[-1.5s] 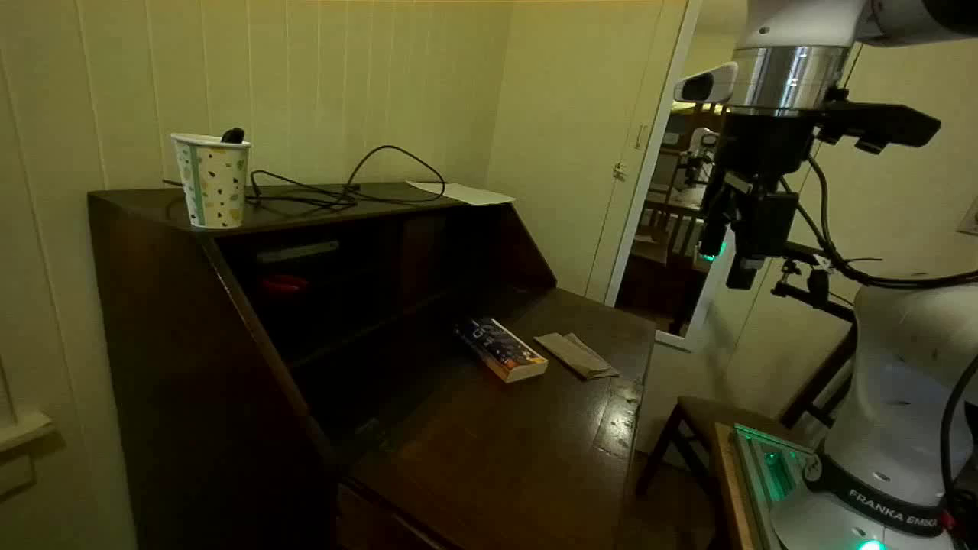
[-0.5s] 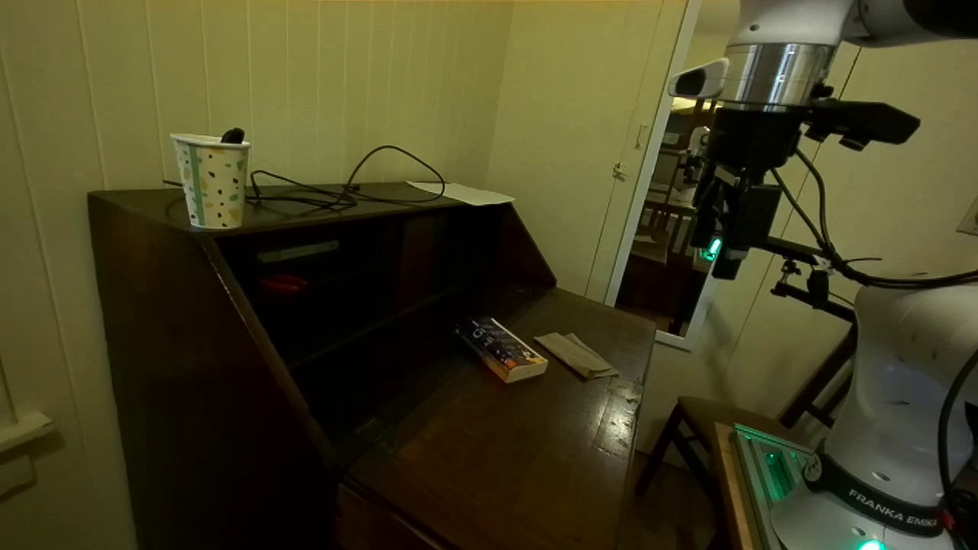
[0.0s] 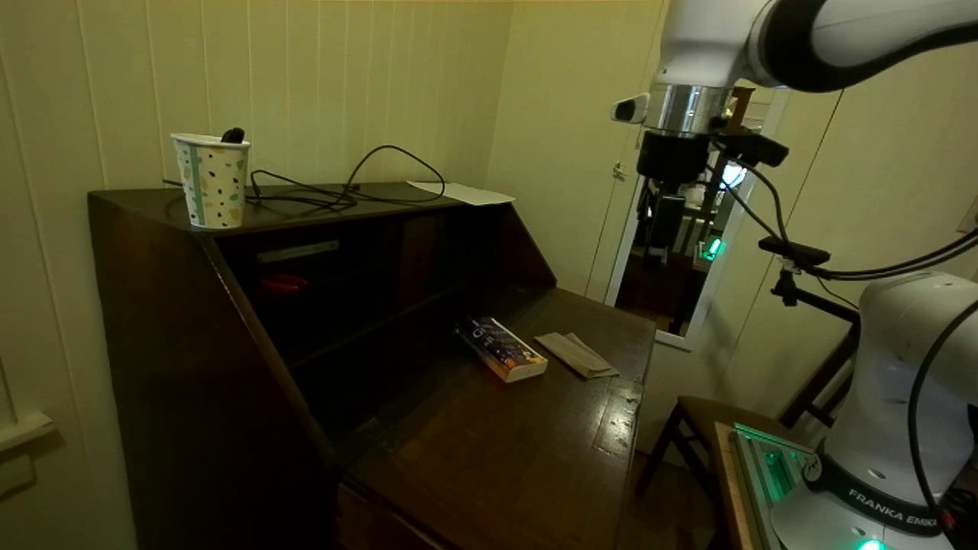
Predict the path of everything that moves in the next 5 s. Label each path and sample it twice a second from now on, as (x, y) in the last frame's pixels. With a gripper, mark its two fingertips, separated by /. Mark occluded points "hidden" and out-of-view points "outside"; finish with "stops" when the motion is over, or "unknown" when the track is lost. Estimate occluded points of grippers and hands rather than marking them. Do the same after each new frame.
gripper: (640, 243)/(646, 266) (603, 263)/(607, 273) (581, 262)/(578, 268) (547, 271)/(534, 269) (533, 275)/(516, 271) (522, 292)/(498, 295) (535, 315)/(506, 323) (527, 321)/(498, 330) (528, 329)/(498, 340) stops

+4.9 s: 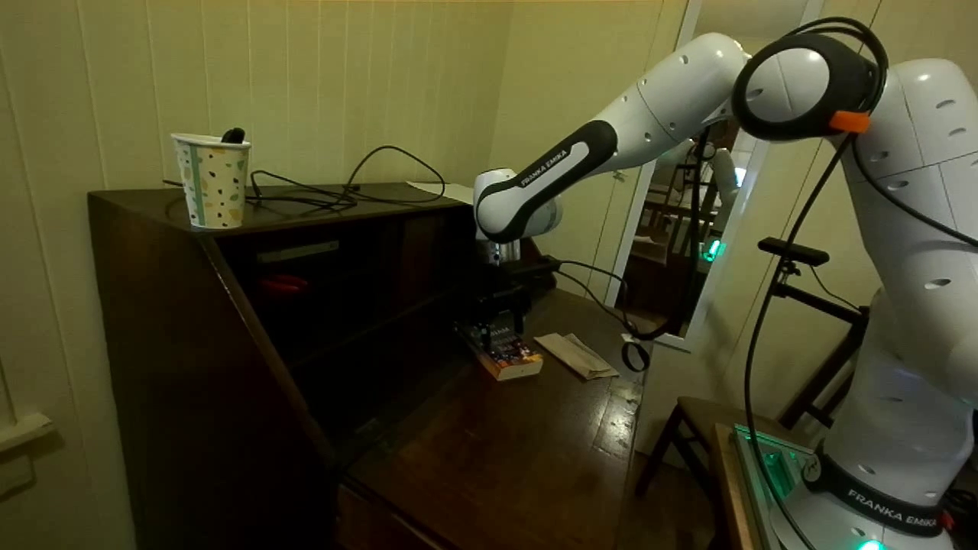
paperback book: (498, 347) (498, 347) (498, 347) (498, 347) (498, 347) (498, 347) (498, 347) (498, 347) (497, 350) (481, 374) (468, 409)
gripper: (522, 329)/(492, 340) (522, 322)/(501, 334) (548, 296)/(549, 306) (551, 295)/(564, 301) (525, 283)/(540, 299) (511, 309)/(531, 325) (505, 315)/(522, 333) (504, 318)/(520, 336) (493, 328)/(509, 348) (477, 352)/(502, 369) (459, 391)/(497, 401)

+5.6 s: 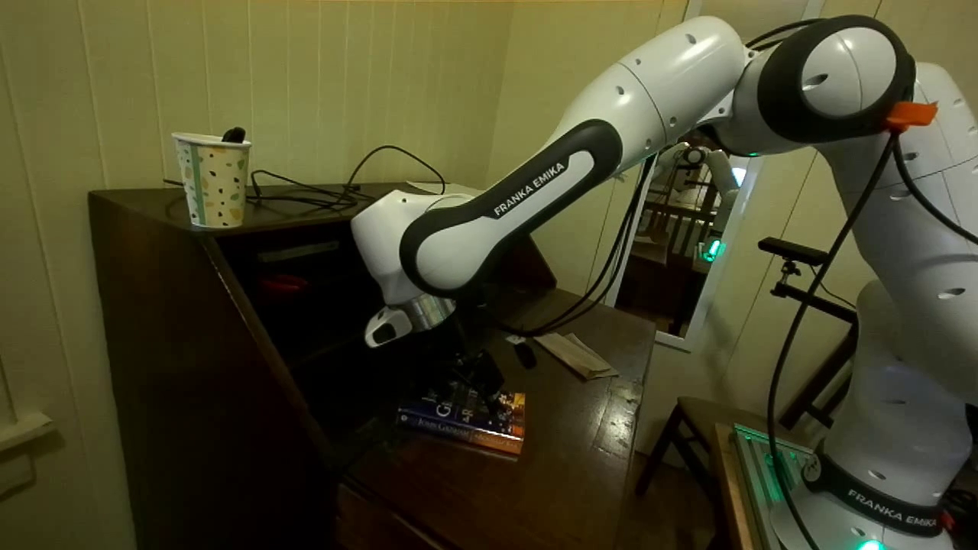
paperback book: (463, 417) (463, 417) (460, 428) (444, 462) (419, 493) (412, 501) stops
gripper: (456, 400)/(496, 407) (456, 400)/(496, 407) (452, 414)/(489, 421) (431, 445)/(467, 450) (396, 477)/(434, 480) (388, 483)/(425, 484) (401, 484)/(449, 483) (386, 476)/(438, 502) (363, 491)/outside (307, 499)/outside (298, 500)/outside

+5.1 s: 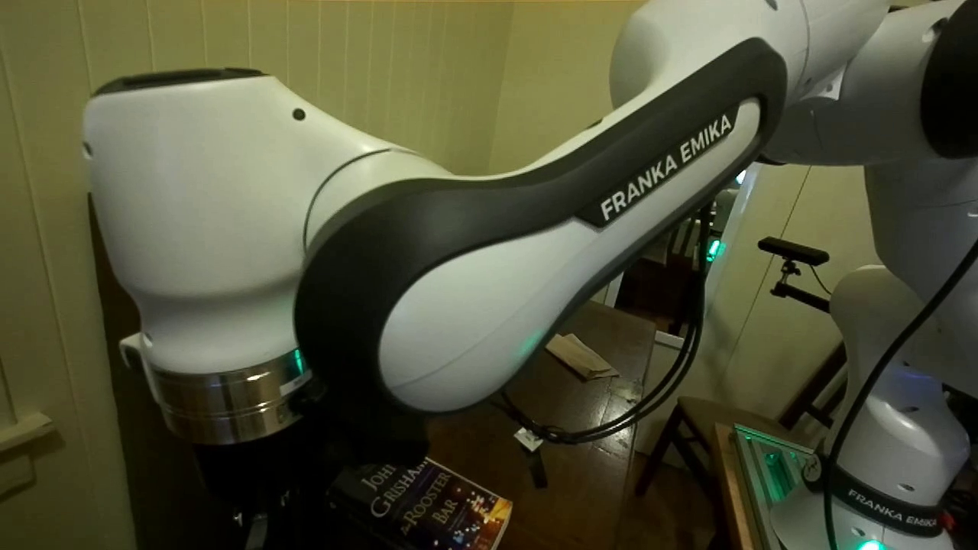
gripper: (297, 501)/outside (297, 502)/outside (317, 506)/outside (329, 531)/outside (332, 533)/outside (337, 531)/outside (371, 524)/outside (399, 499)/outside (418, 497)/outside (427, 494)/outside (442, 492)/outside

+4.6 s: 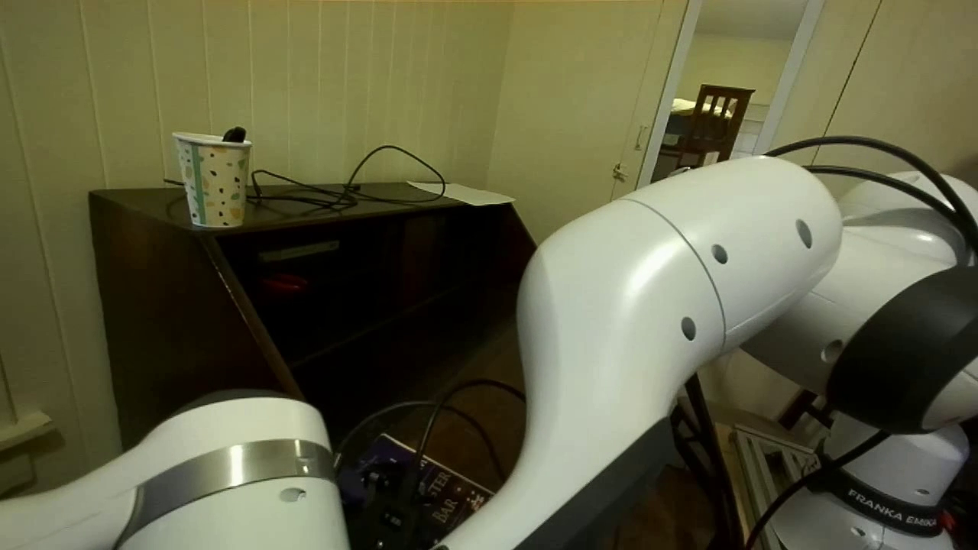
paperback book: (419, 504) (419, 504) (416, 508) (408, 518) hidden hidden (283, 412) (317, 390) (367, 323) (417, 262) (471, 220)
gripper: (429, 494)/outside (446, 492)/outside (447, 495)/(430, 535) (423, 504)/(409, 534) (316, 534)/outside (221, 515)/outside (259, 444)/(218, 473) (356, 391)/(325, 412) (363, 354)/(328, 368) (472, 250)/(443, 247) (478, 237)/(451, 231)

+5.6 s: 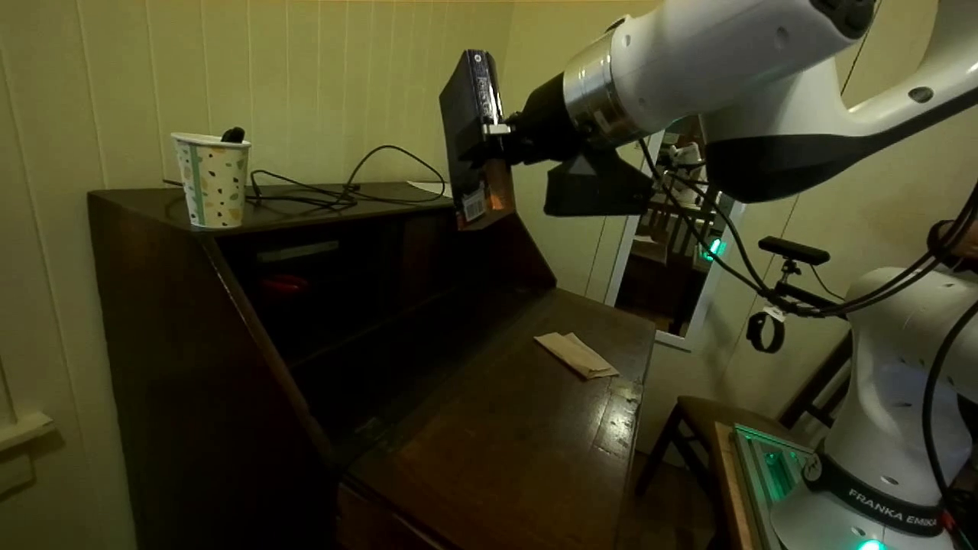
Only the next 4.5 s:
paperback book: (477, 141) (485, 124) (454, 88) (420, 54) (392, 50) (363, 48) (349, 58) (327, 59) (303, 57) (300, 70)
gripper: (486, 161)/(465, 159) (496, 144)/(478, 146) (485, 120)/(467, 119) (423, 69)/(407, 66) (408, 79)/(394, 76) (370, 54)/(353, 52) (365, 86)/(347, 84) (335, 66)/(316, 64) (325, 76)/(305, 74) (303, 76)/(284, 77)

